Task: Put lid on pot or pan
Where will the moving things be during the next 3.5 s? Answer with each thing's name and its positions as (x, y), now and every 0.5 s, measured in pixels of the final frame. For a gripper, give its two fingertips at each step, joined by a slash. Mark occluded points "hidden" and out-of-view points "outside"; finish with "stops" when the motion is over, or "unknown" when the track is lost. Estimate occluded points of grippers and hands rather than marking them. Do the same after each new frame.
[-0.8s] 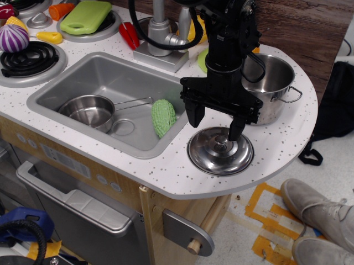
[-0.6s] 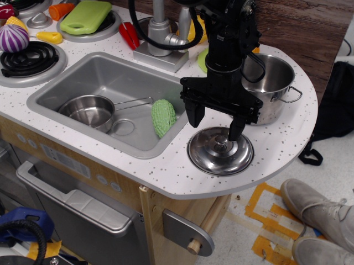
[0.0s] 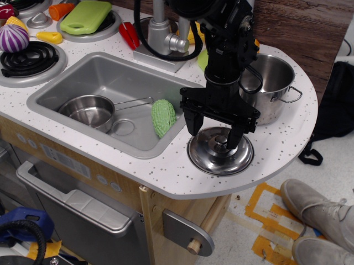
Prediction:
steel lid: (221, 151) (220, 150) (216, 149) (215, 139) (214, 129) (226, 107) (239, 82) (253, 76)
black gripper: (194, 135)/(231, 149) (198, 140)/(231, 153) (209, 145)/(222, 150) (208, 135)/(221, 139) (206, 124)/(221, 129) (219, 102)/(233, 107) (232, 77)/(247, 81) (245, 71)/(260, 75)

